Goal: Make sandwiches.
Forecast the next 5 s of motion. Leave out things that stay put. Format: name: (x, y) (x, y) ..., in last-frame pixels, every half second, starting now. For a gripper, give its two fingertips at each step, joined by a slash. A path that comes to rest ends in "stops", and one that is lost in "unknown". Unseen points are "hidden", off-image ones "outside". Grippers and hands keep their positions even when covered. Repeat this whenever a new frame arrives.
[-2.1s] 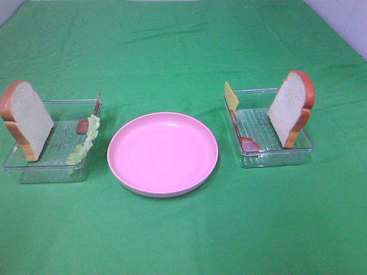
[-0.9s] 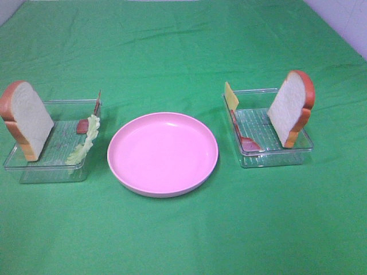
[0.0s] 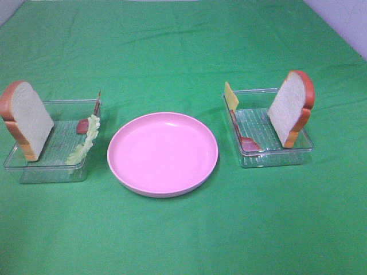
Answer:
white bread slice: (26, 120) (26, 120) (26, 120) (26, 120) (27, 120) (24, 95) (14, 52) (49, 22) (135, 58) (153, 85) (161, 110)
left gripper: outside outside outside (1, 88)/(28, 88) (6, 103)/(43, 105) (11, 75)/(25, 77) (1, 29)/(6, 29) outside (127, 44)/(143, 42) (135, 65)/(151, 65) (145, 90)/(161, 90)

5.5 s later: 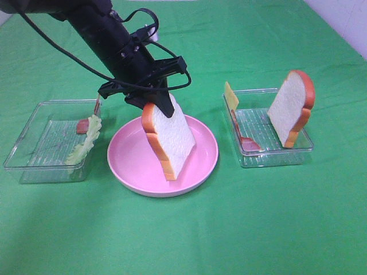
white bread slice: (169, 136) (178, 139) (176, 144) (171, 148) (166, 153) (162, 157) stops
left gripper: (155, 116)/(170, 117) (164, 120)/(180, 121) (156, 123)/(185, 124) (139, 112)/(178, 113) (120, 93)/(161, 94) (97, 85)/(140, 89) (74, 117)/(116, 126) (74, 132)/(114, 142) (78, 140)/(111, 149) (83, 143)/(104, 148) (88, 145)/(97, 147)

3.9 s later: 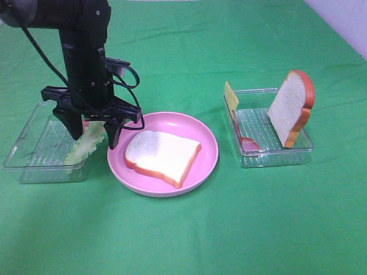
pale green lettuce leaf: (86, 143) (85, 143) (84, 143) (86, 139) (102, 129) (169, 127) (185, 144) (170, 146) (167, 148) (164, 150) (163, 150)
left gripper: (76, 140)/(112, 149) (81, 142)/(106, 148) (87, 144)/(99, 148) (90, 139)/(96, 140) (100, 123)/(105, 124) (158, 116)/(162, 117) (173, 135)/(177, 136) (147, 127)/(155, 128) (124, 104)/(146, 104) (101, 81)/(137, 80) (85, 86)/(124, 86)

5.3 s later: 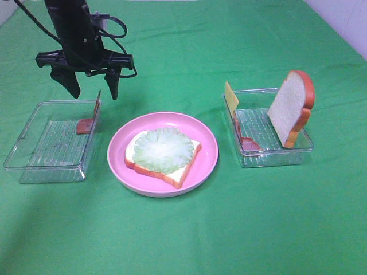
dark pink bacon strip: (91, 117) (91, 117) (90, 117) (91, 113) (134, 79) (189, 105) (183, 121) (178, 135) (173, 137) (168, 138) (163, 140)
left gripper: (76, 99)/(115, 99) (81, 106)/(108, 107) (87, 108)/(101, 109) (93, 102)/(97, 102) (122, 67)/(127, 67) (179, 94)/(183, 94) (168, 110)/(172, 110) (157, 124)/(161, 124) (150, 123)/(156, 124) (141, 120)/(156, 122) (122, 94)/(166, 100)

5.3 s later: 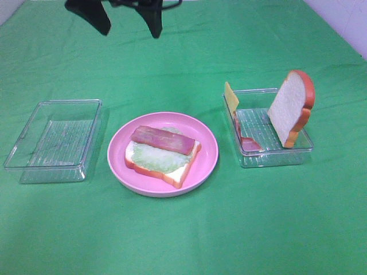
left gripper: (106, 34)/(156, 38) outside (0, 22)/(33, 23) outside outside outside outside outside outside outside outside
right gripper: outside outside outside outside outside outside outside (254, 90)/(289, 88) (229, 117)/(262, 112) (232, 127)/(255, 123) (239, 124)/(248, 123)

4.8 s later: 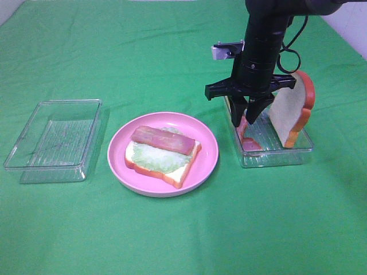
streaky pink bacon strip: (246, 135) (250, 122) (237, 82) (173, 63) (139, 93) (145, 130) (153, 148) (159, 150) stops
right gripper: (236, 127)/(251, 124) (244, 113)/(247, 113) (234, 71)/(237, 71) (171, 47)/(174, 50) (138, 78)/(141, 80) (152, 116)/(155, 117) (163, 135)/(174, 134) (164, 113)/(198, 116) (201, 80)/(237, 75) (216, 97)/(246, 94) (224, 106)/(241, 104)

